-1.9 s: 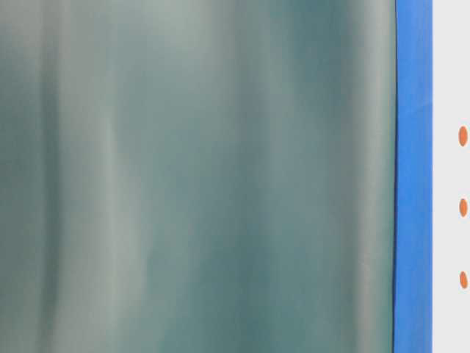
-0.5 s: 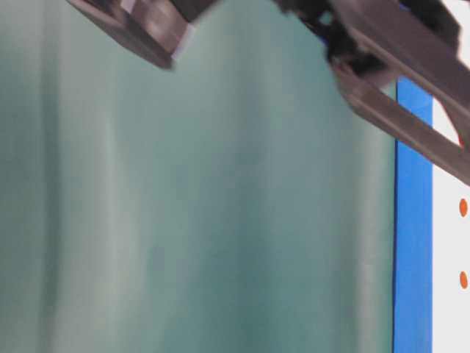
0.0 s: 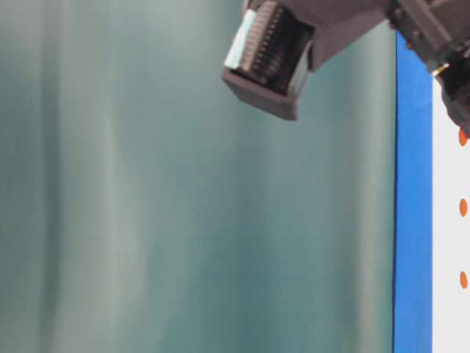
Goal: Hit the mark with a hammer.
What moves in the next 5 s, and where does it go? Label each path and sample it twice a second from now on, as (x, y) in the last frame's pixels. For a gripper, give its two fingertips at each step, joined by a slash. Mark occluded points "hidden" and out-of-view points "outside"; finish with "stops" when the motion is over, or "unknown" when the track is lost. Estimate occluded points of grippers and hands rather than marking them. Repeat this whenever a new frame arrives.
wooden mallet: hidden hidden hidden hidden hidden (308, 243) (255, 229) (224, 230) (224, 232) (227, 232) (231, 232)
robot's left gripper: outside outside outside outside outside outside outside outside outside outside (175, 337)/outside
robot's right gripper: outside outside outside outside (354, 181)/(354, 183) (297, 186)/(295, 184) (255, 195)/(247, 194) (225, 201)/(213, 201) (229, 200)/(216, 200) (235, 199)/(223, 200) (236, 199)/(223, 199)

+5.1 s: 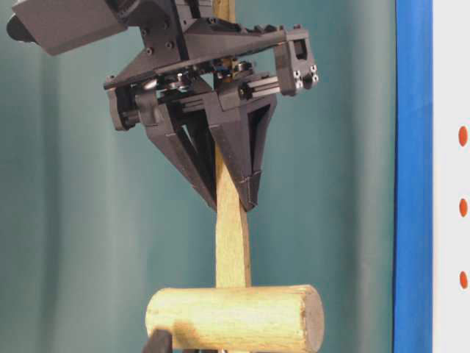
wooden mallet: (232, 232) (237, 232) (242, 232) (257, 229) (300, 221) (304, 226) (305, 228) (302, 228) (305, 228) (303, 207) (290, 168)
robot's left gripper: (176, 325)/(122, 350) (180, 287)/(129, 299) (178, 289)/(148, 294) (188, 289)/(161, 294) (209, 293)/(210, 301) (208, 295)/(214, 307) (205, 293)/(210, 306) (203, 293)/(208, 306) (206, 294)/(212, 307) (194, 295)/(202, 322) outside
robot's right gripper: (235, 200)/(222, 200) (235, 200)/(222, 200) (237, 198)/(224, 199) (264, 197)/(202, 193) (266, 177)/(226, 181) (284, 181)/(253, 178) (351, 184)/(314, 179) (331, 182)/(328, 181) (330, 183)/(327, 182) (320, 165)/(317, 165) (305, 81)/(303, 81)

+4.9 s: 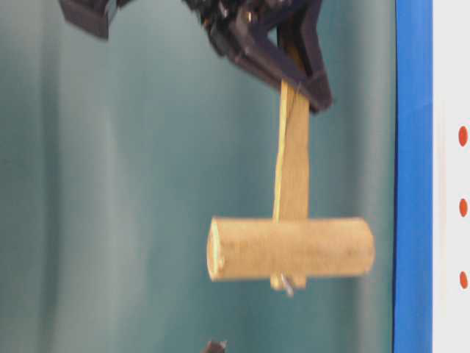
wooden mallet: (292, 173) (282, 155) (277, 150) (295, 205) (354, 218) (380, 208) (322, 163) (352, 144) (373, 135) (307, 97) (374, 77)
robot's left gripper: (182, 346)/outside outside outside stops
robot's right gripper: (309, 101)/(307, 101) (299, 69)/(297, 70) (294, 74)/(293, 74) (312, 147)/(311, 145) (333, 164)/(331, 162) (425, 149)/(421, 148) (320, 102)/(319, 101) (332, 81)/(331, 81) (416, 70)/(414, 68) (326, 26)/(326, 26) (330, 11)/(329, 11)

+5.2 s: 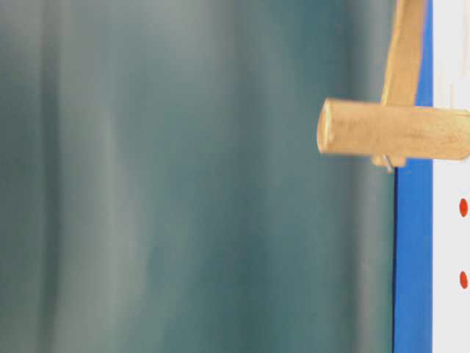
wooden mallet: (402, 70) (356, 85) (325, 105) (330, 188) (323, 224) (323, 224) (323, 224) (323, 225) (324, 228) (331, 230) (340, 234)
robot's left gripper: outside outside outside outside outside outside (244, 284)/(243, 300) (247, 284)/(244, 292) (247, 284)/(243, 293) (248, 289)/(244, 298) (286, 301)/(253, 291)
robot's right gripper: outside (365, 6)/(364, 6) (342, 27)/(342, 27) (349, 123)/(348, 122) (340, 178)/(339, 177) (340, 178)/(339, 177) (340, 178)/(339, 177) (343, 178)/(342, 177) (344, 178)/(343, 177) (343, 128)/(329, 119) (329, 126)/(309, 122)

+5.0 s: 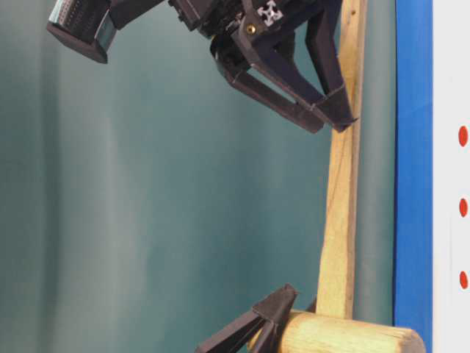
wooden mallet: (340, 234) (348, 238) (355, 241) (361, 244) (364, 239) (369, 212) (371, 162) (410, 167) (450, 172) hidden hidden
robot's left gripper: (286, 301)/(253, 291) (318, 320)/(277, 300) (312, 314)/(269, 294) (309, 311)/(268, 294) (324, 317)/(254, 287) outside/(237, 337) outside outside outside outside outside
robot's right gripper: (329, 126)/(309, 122) (350, 147)/(308, 151) (392, 196)/(353, 192) (388, 193)/(380, 193) (389, 192)/(381, 193) (369, 122)/(362, 124) (359, 79)/(353, 82) (369, 71)/(365, 73) (427, 51)/(421, 55) outside outside

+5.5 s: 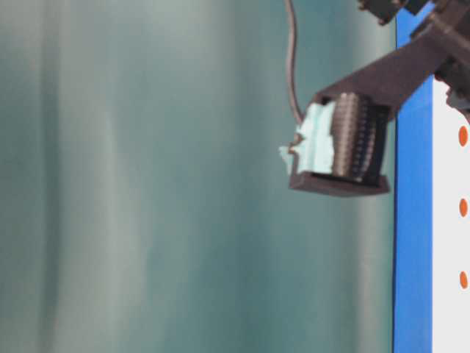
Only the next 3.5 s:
robot's right gripper: outside outside (311, 91)/(295, 88) outside outside outside outside outside

